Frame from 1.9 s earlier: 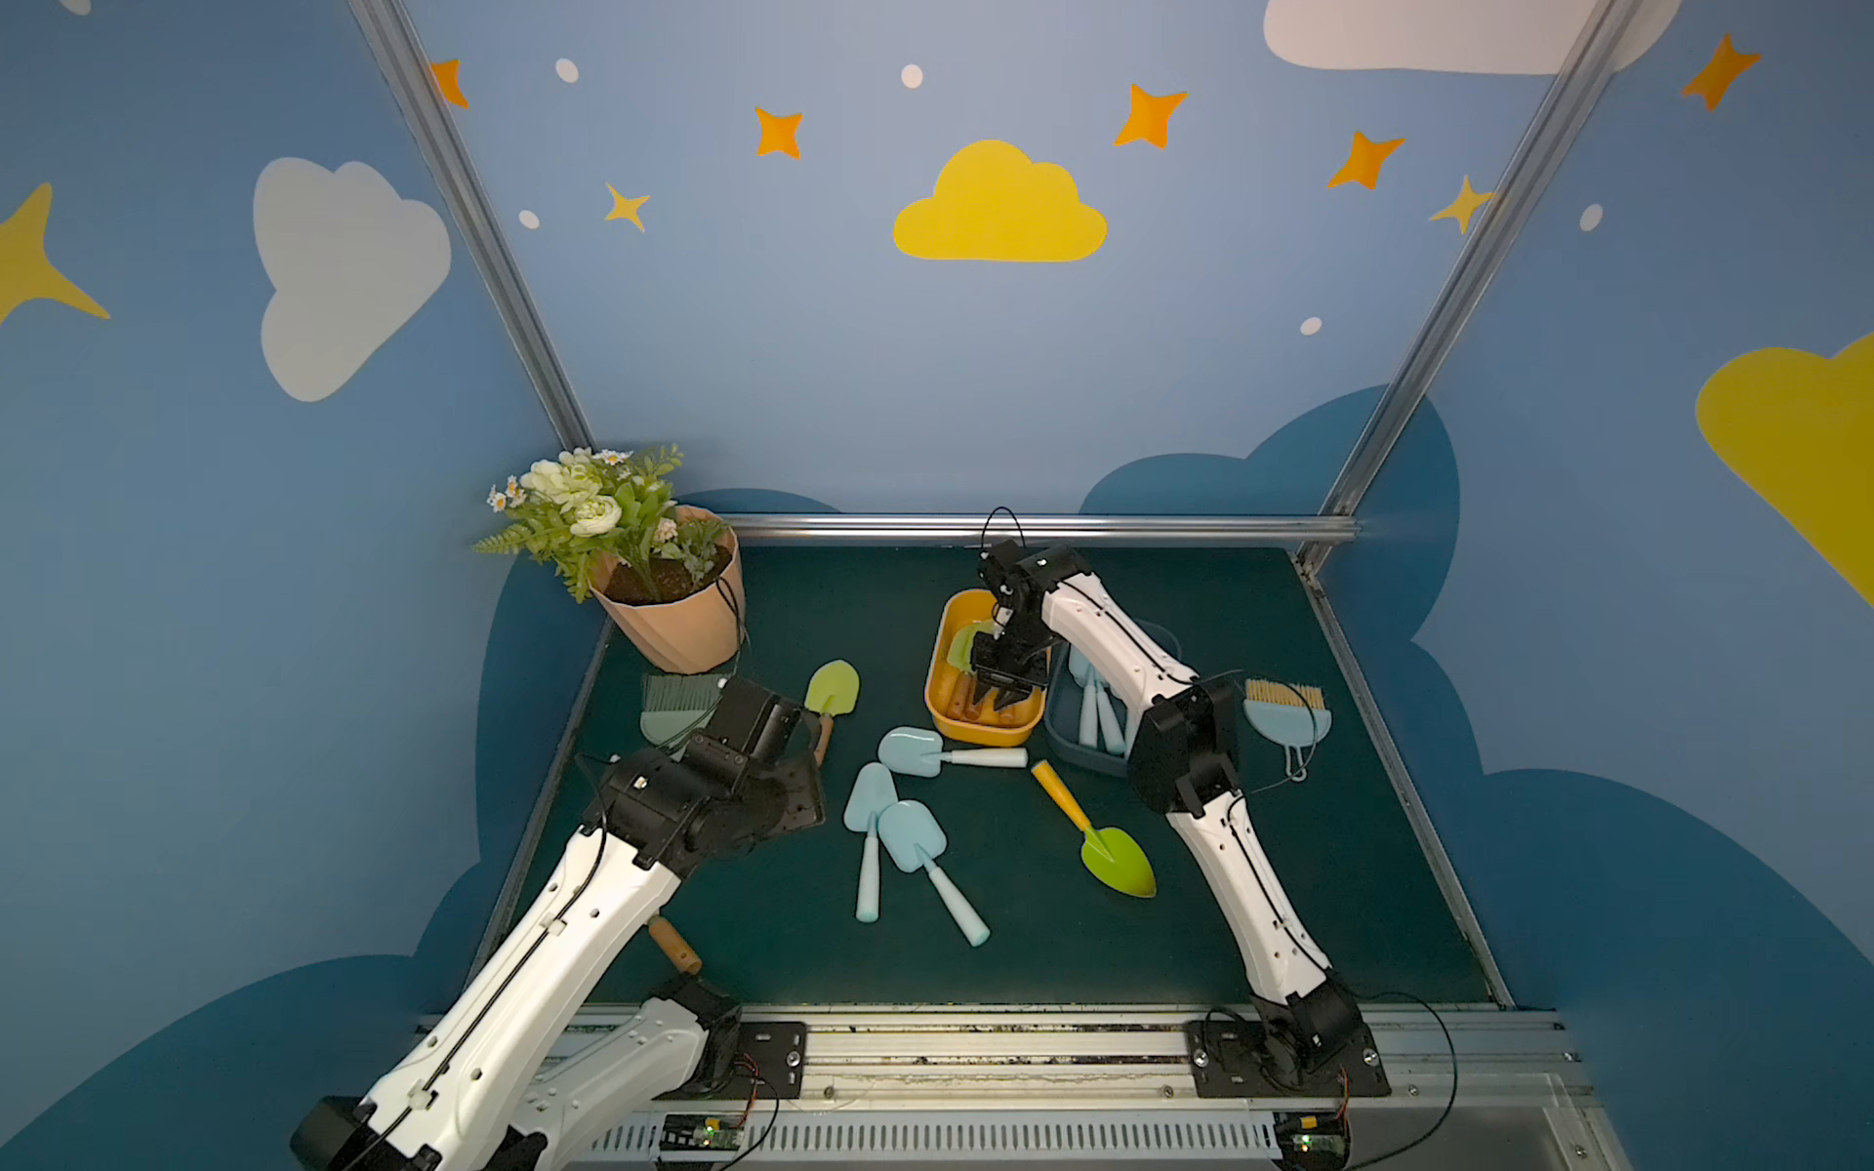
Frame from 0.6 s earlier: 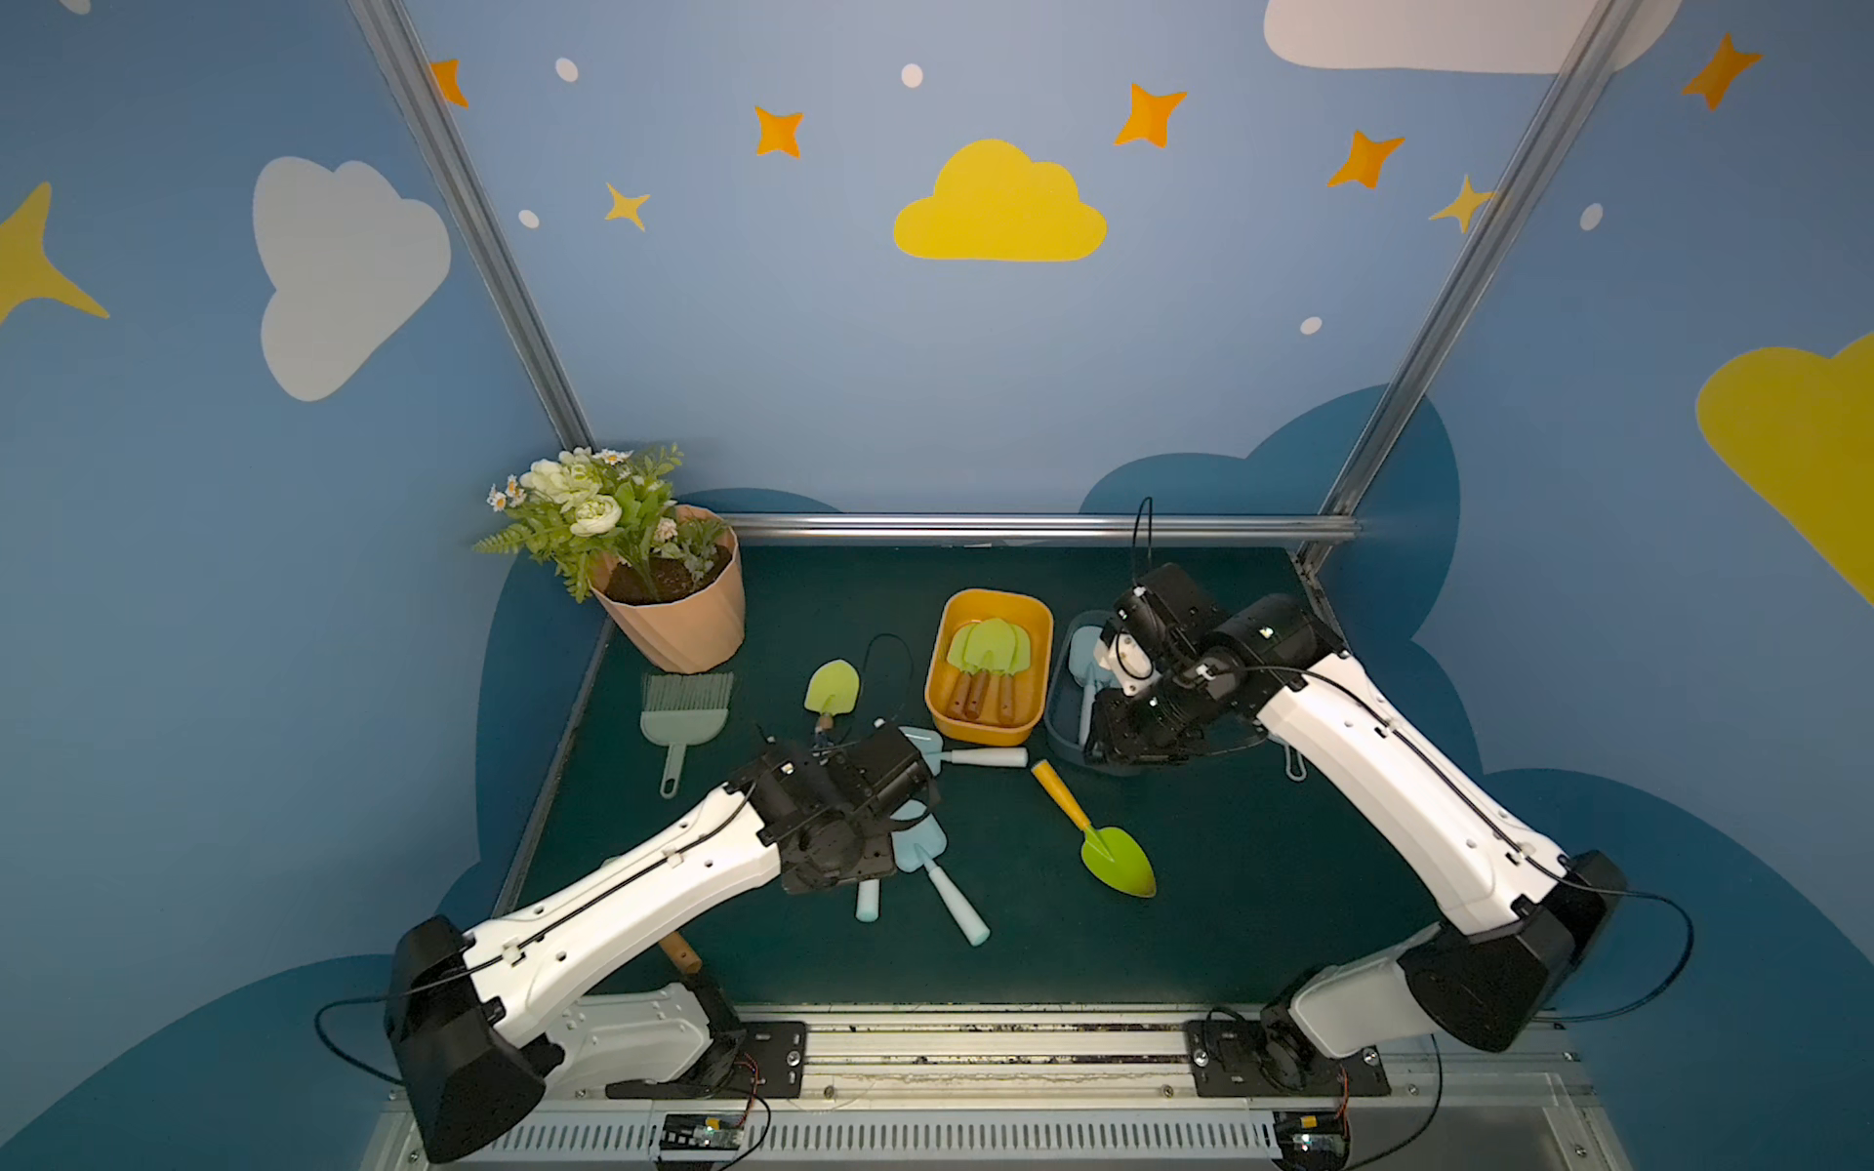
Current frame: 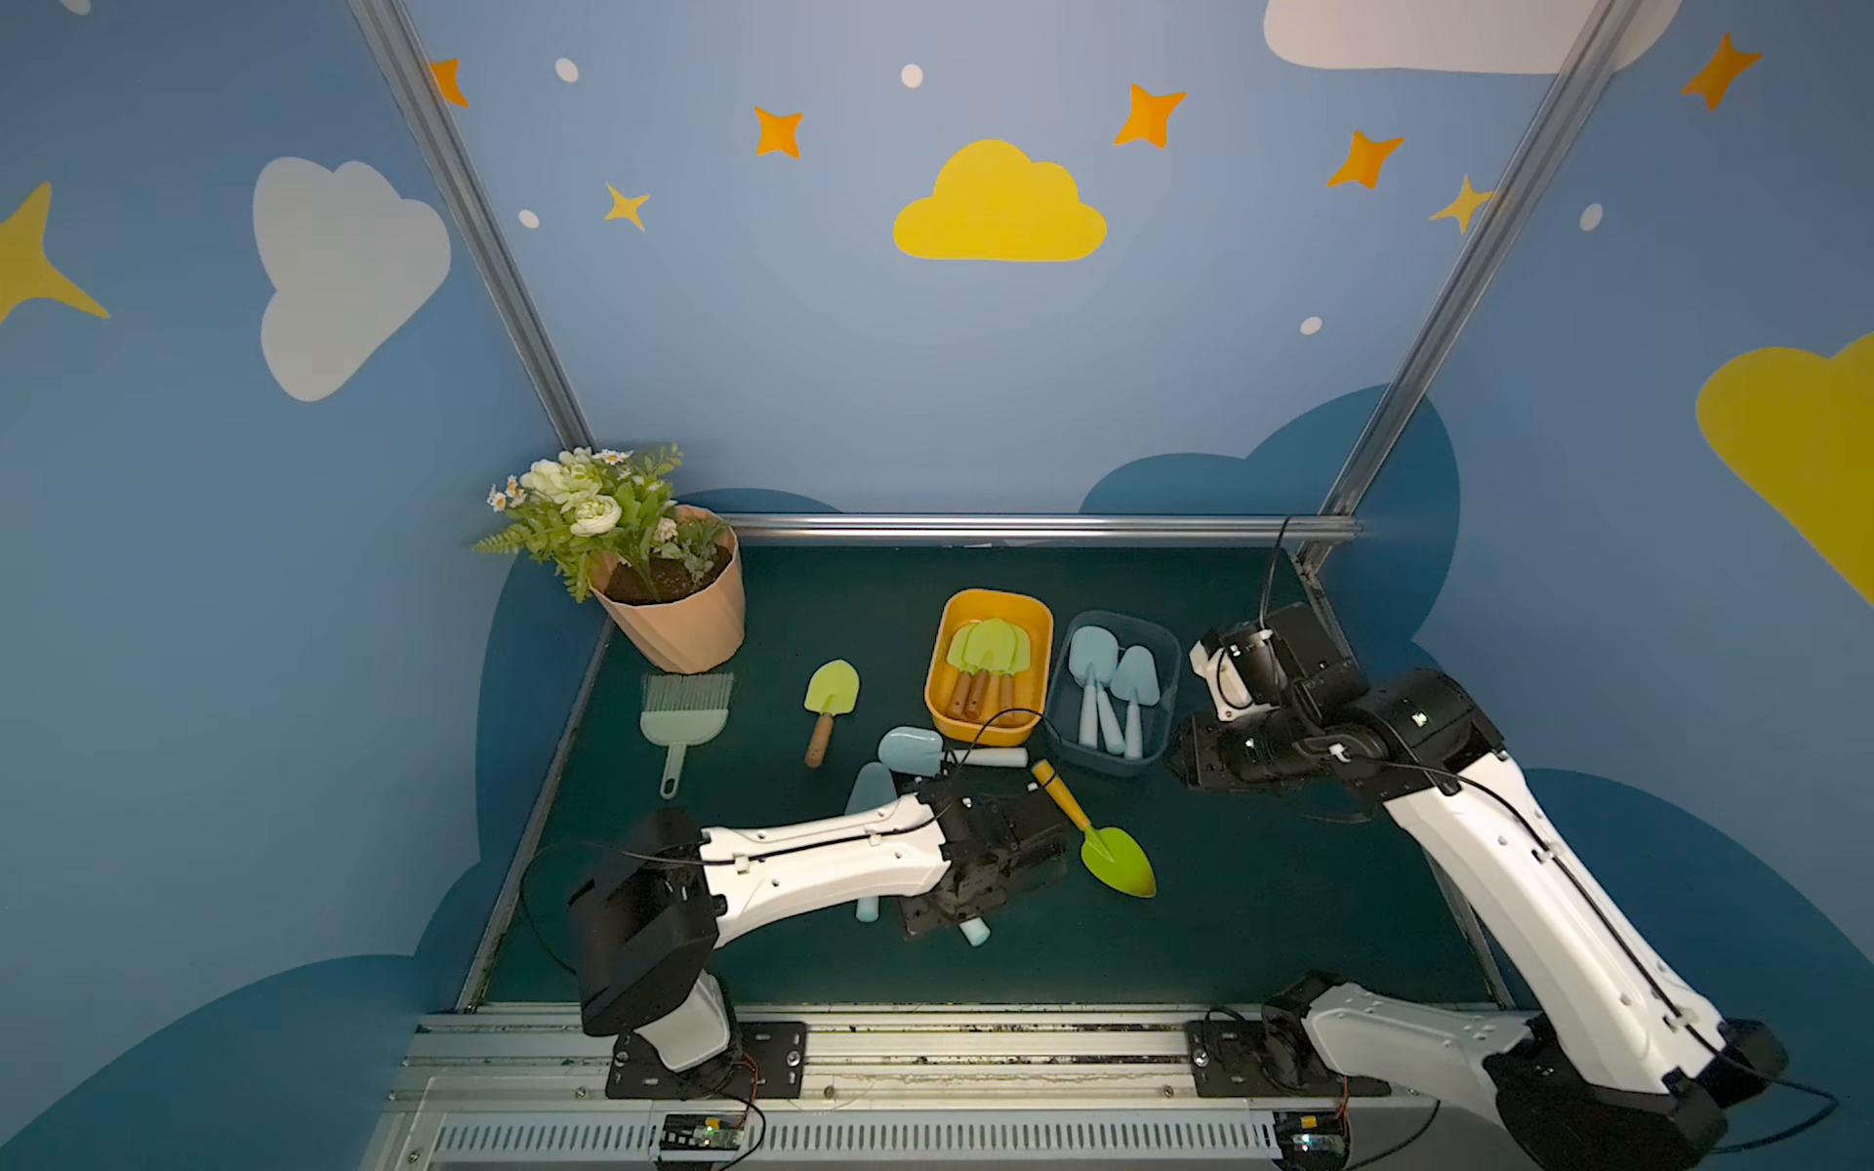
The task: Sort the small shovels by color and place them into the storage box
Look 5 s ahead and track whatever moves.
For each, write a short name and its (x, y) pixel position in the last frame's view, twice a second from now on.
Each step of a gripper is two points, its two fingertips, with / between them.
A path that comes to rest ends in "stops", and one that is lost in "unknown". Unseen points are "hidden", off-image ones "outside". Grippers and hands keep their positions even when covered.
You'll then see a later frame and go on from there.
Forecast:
light blue shovel: (931, 867) (931, 867) (933, 867) (935, 866) (939, 862) (943, 858) (943, 861) (951, 840) (1009, 763) (1095, 661) (1119, 650)
left gripper: (937, 913)/(981, 908) (946, 922)/(990, 910) (949, 922)/(986, 909) (952, 922)/(983, 908) (955, 919)/(981, 908) (957, 916)/(978, 908) (957, 922)/(978, 913) (957, 905)/(978, 899) (1003, 827)/(1024, 824) (1071, 710)/(1089, 717) (1089, 682)/(1106, 696)
right gripper: (1177, 767)/(1200, 785) (1177, 782)/(1200, 799) (1172, 780)/(1196, 798) (1168, 779)/(1191, 796) (1165, 779)/(1189, 796) (1162, 779)/(1186, 796) (1162, 779)/(1186, 796) (1162, 779)/(1186, 796) (1170, 777)/(1193, 796) (1201, 783)/(1224, 805) (1229, 803)/(1252, 826)

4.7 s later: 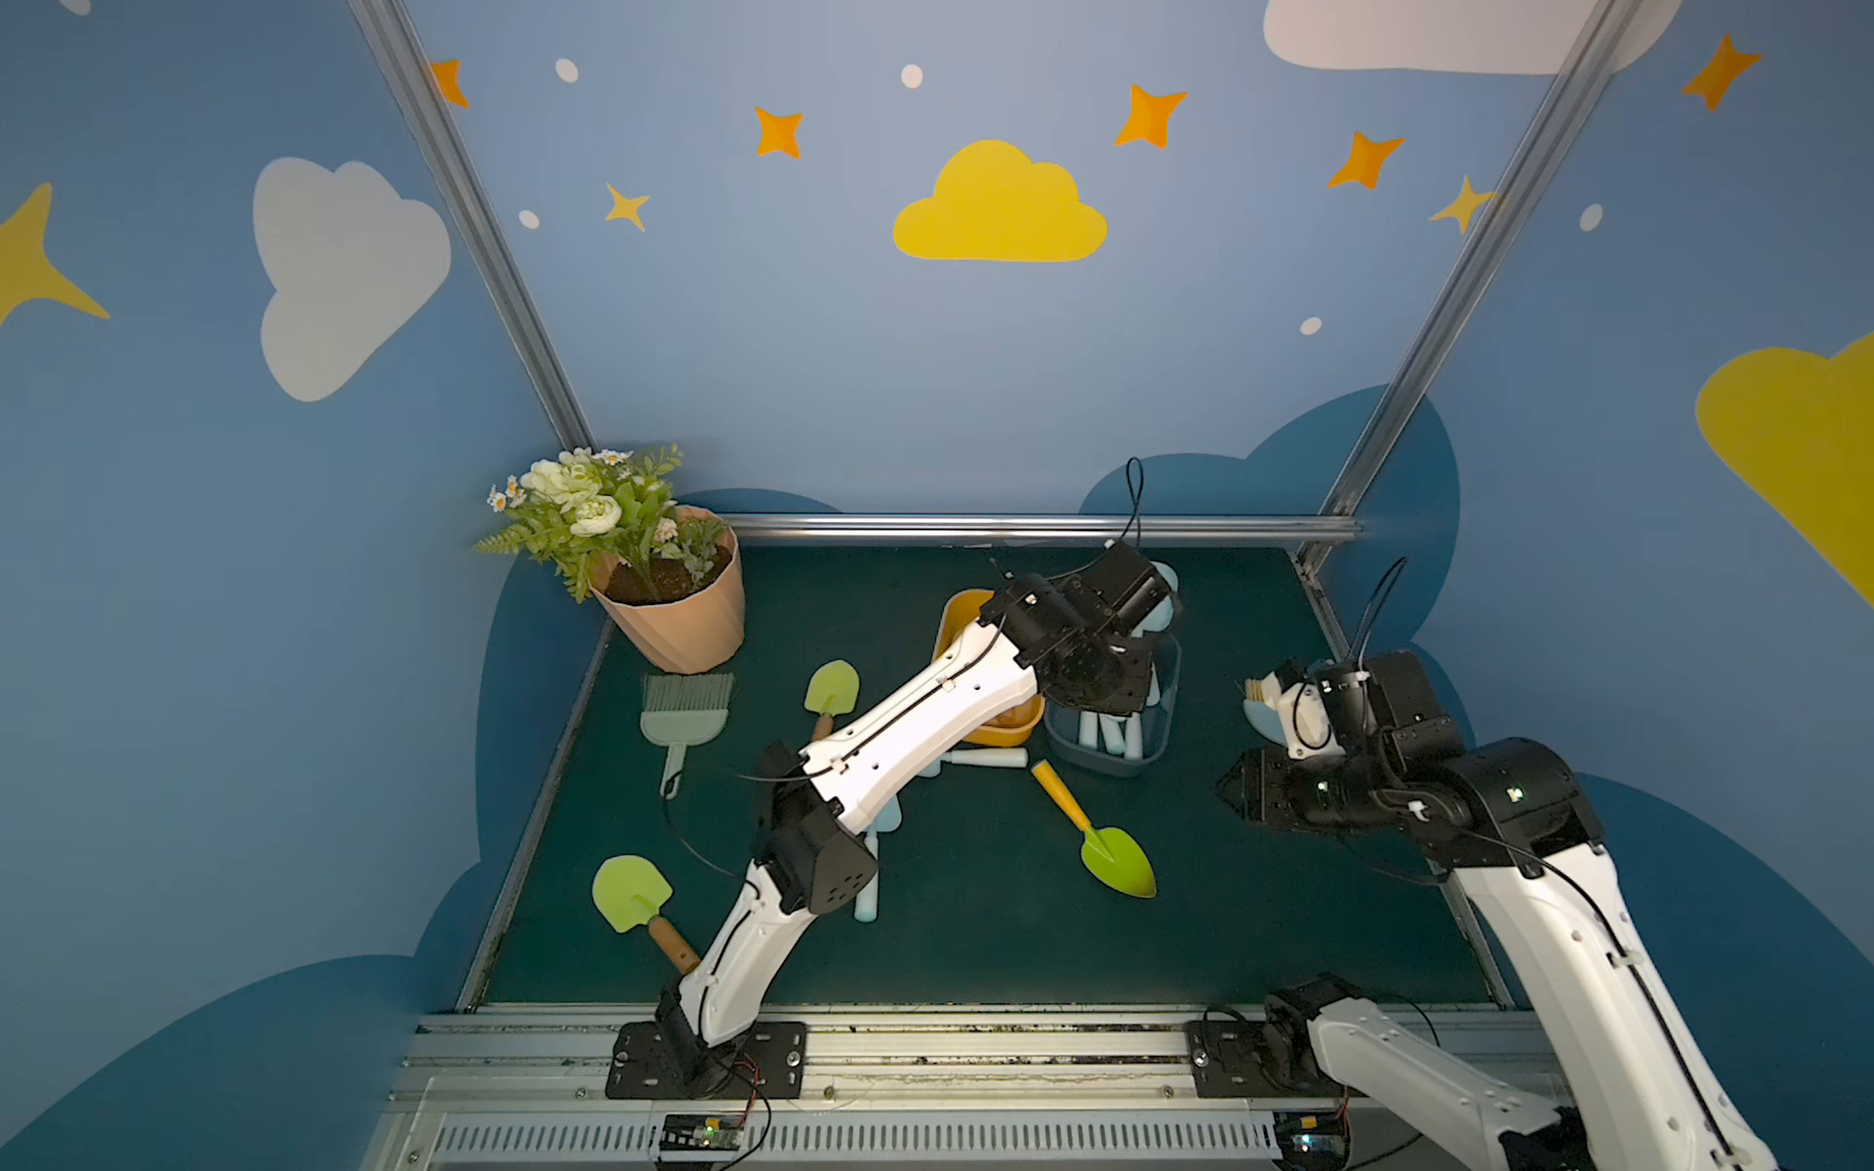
light blue shovel: (1127, 624) (1114, 662) (1107, 676) (1109, 675) (1106, 683) stops
left gripper: (1095, 665)/(1113, 676) (1084, 690)/(1101, 705) (1076, 700)/(1091, 714) (1079, 700)/(1094, 715) (1074, 703)/(1089, 718) (1071, 702)/(1091, 724) (1073, 694)/(1103, 723) (1058, 684)/(1091, 709) (887, 753)/(921, 769) (797, 819)/(832, 835) (728, 884)/(763, 901)
right gripper: (1218, 787)/(1242, 811) (1233, 809)/(1257, 832) (1235, 810)/(1258, 833) (1230, 806)/(1253, 829) (1229, 809)/(1253, 832) (1227, 811)/(1250, 834) (1227, 808)/(1250, 831) (1222, 794)/(1245, 817) (1194, 781)/(1218, 802) (1175, 782)/(1200, 801) (1158, 786)/(1184, 804)

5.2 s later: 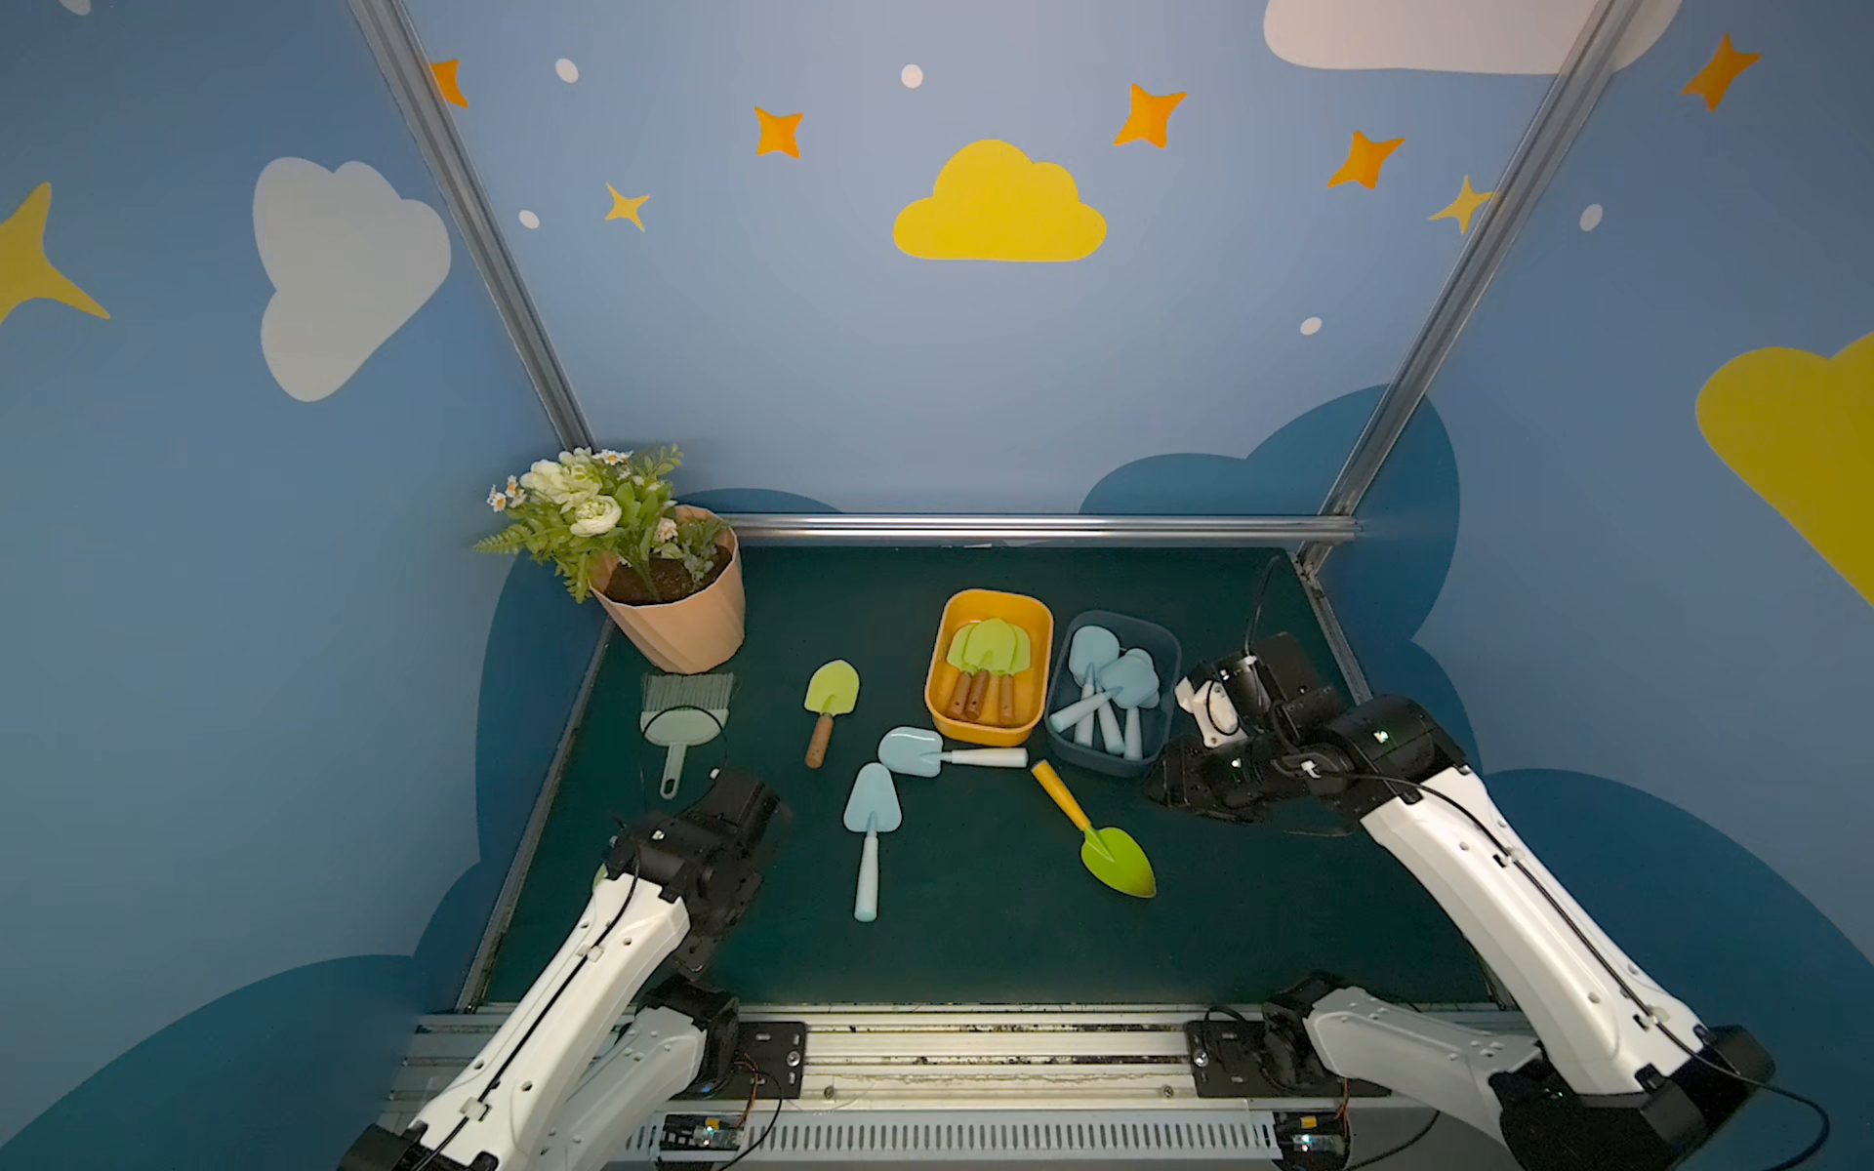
left gripper: (700, 910)/(735, 928) (694, 928)/(729, 943) (676, 943)/(714, 951) (659, 954)/(700, 951) (658, 950)/(698, 946) (656, 946)/(697, 941) (660, 903)/(701, 893) (648, 929)/(689, 910) (647, 939)/(685, 918) (650, 943)/(685, 919) (665, 928)/(691, 905)
right gripper: (1151, 787)/(1177, 805) (1142, 787)/(1168, 805) (1133, 782)/(1162, 799) (1127, 773)/(1160, 790) (1123, 770)/(1156, 786) (1119, 768)/(1152, 782) (1105, 770)/(1141, 785) (1102, 770)/(1137, 785) (1096, 767)/(1132, 781) (1089, 764)/(1127, 776) (1075, 764)/(1113, 776)

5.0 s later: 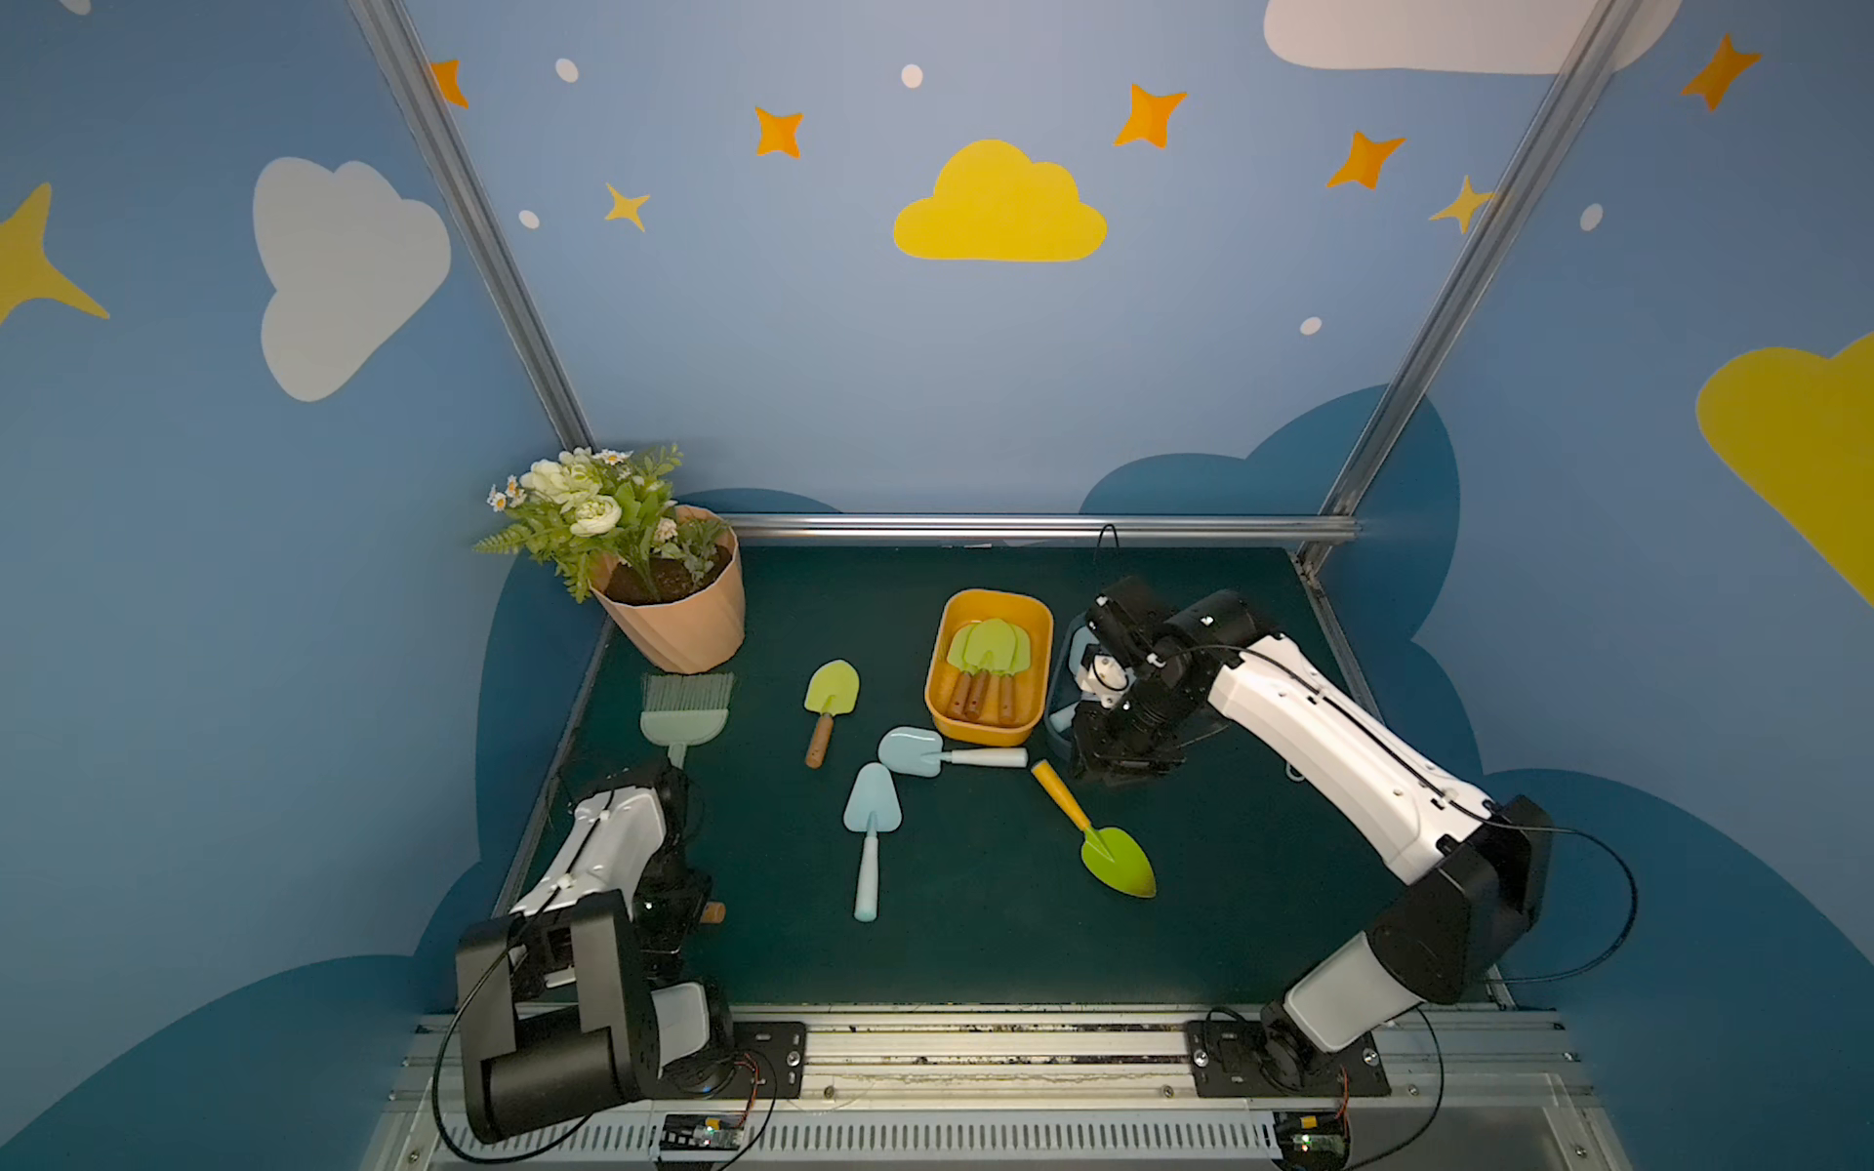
green shovel with wooden handle: (644, 916) hidden (647, 881) (646, 881) (643, 882) (642, 882) (640, 877) (635, 875) (629, 874) (643, 832) (690, 746)
left gripper: (665, 928)/(691, 905) (656, 901)/(686, 890) (657, 859)/(688, 862) (663, 845)/(693, 854) (665, 848)/(694, 861) (666, 848)/(694, 863) (666, 841)/(691, 857) (667, 833)/(688, 851) (668, 828)/(684, 846) (683, 796)/(697, 814) (722, 727)/(735, 745)
right gripper: (1075, 764)/(1113, 776) (1067, 760)/(1105, 772) (1059, 756)/(1097, 768) (1062, 760)/(1100, 772) (1067, 769)/(1105, 780) (1069, 772)/(1107, 784) (1073, 763)/(1111, 775) (1079, 757)/(1117, 769) (1082, 758)/(1120, 770) (1097, 765)/(1134, 777) (1127, 773)/(1161, 787)

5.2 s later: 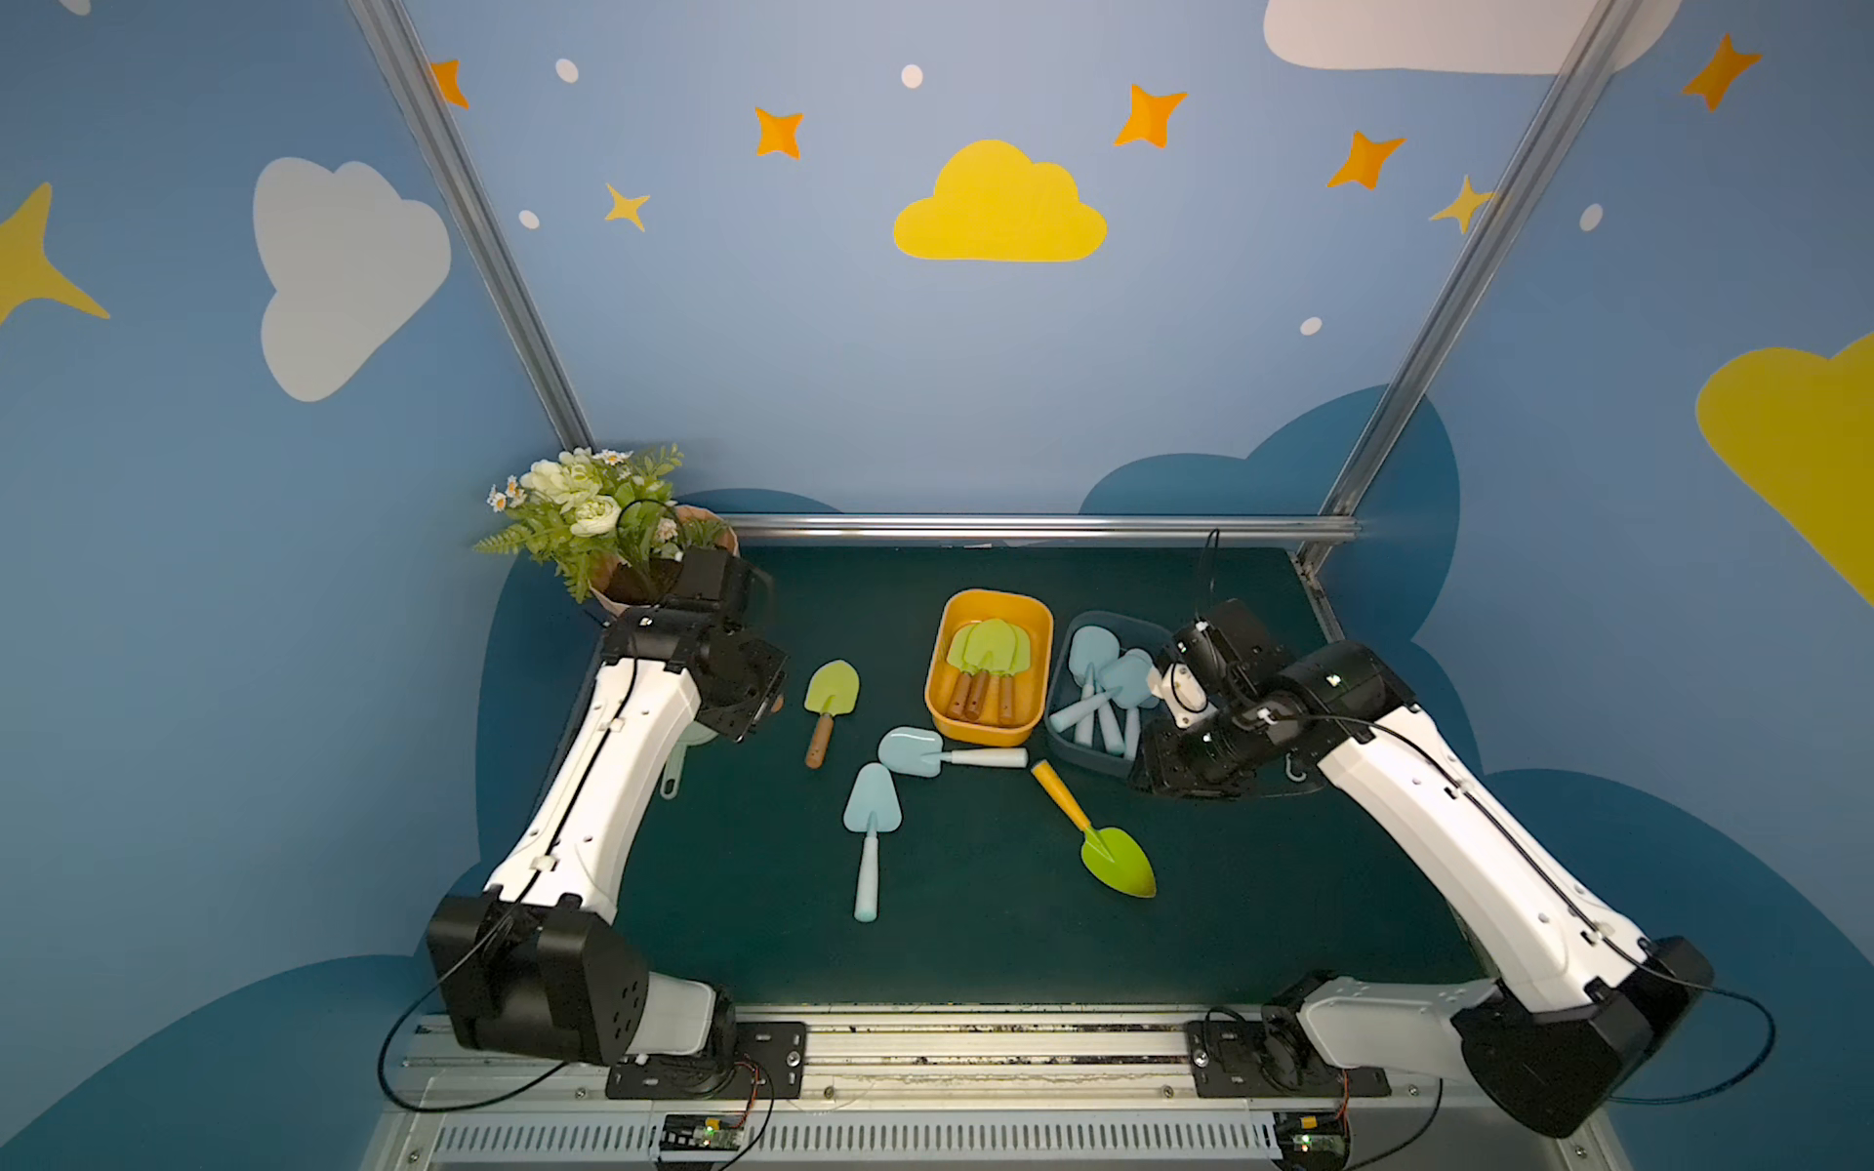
green shovel with wooden handle: (709, 711) (896, 597) (990, 644) (987, 662) stops
left gripper: (738, 700)/(750, 717) (905, 626)/(922, 615) (972, 662)/(993, 667) (972, 682)/(993, 688) (978, 683)/(998, 689) (978, 688)/(998, 694) (978, 688)/(998, 694) (976, 688)/(1003, 694) (970, 688)/(1009, 696) (946, 666)/(988, 675) (804, 732)/(845, 741)
right gripper: (1139, 776)/(1171, 790) (1157, 787)/(1186, 805) (1157, 796)/(1186, 814) (1154, 805)/(1183, 823) (1154, 806)/(1183, 824) (1154, 811)/(1183, 828) (1154, 811)/(1183, 828) (1156, 811)/(1185, 828) (1157, 811)/(1186, 828) (1138, 805)/(1169, 822) (1047, 805)/(1085, 816)

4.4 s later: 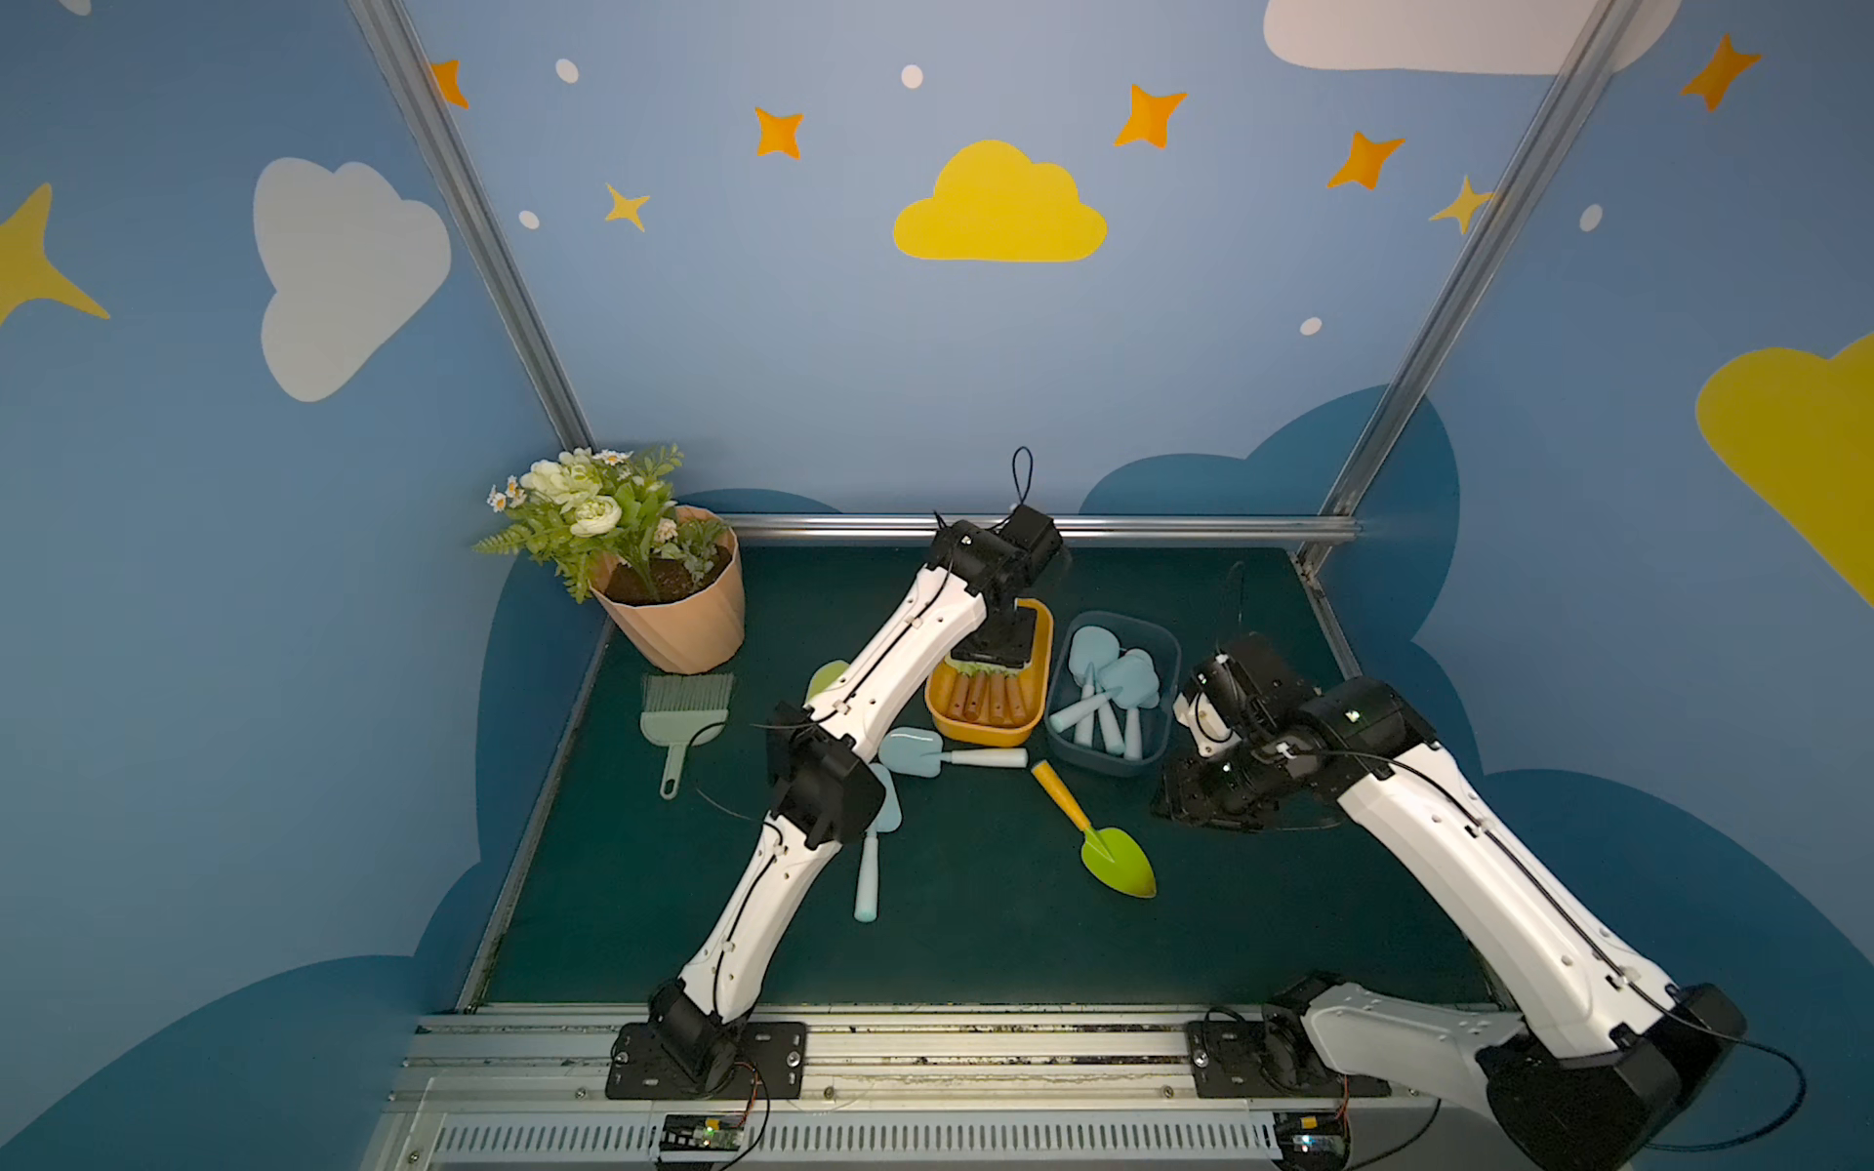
light blue pointed shovel: (870, 837) (870, 837) (870, 837) (870, 837) (870, 837) (870, 837) (870, 837) (870, 840) (870, 861) (895, 863) (1021, 771)
left gripper: (975, 653)/(1016, 662) (832, 719)/(873, 727) (720, 776)/(762, 778) (677, 802)/(721, 793) (675, 801)/(719, 792) (672, 797)/(716, 788) (671, 799)/(714, 790) (671, 799)/(714, 790) (669, 799)/(713, 790) (672, 798)/(716, 790) (692, 795)/(736, 786)
right gripper: (1157, 805)/(1186, 823) (1065, 805)/(1102, 817) (952, 824)/(994, 831) (854, 861)/(900, 866) (839, 878)/(887, 881) (839, 885)/(887, 888) (847, 887)/(883, 890) (856, 889)/(879, 890) (859, 912)/(880, 912) (885, 915)/(905, 916) (1004, 822)/(1024, 824)

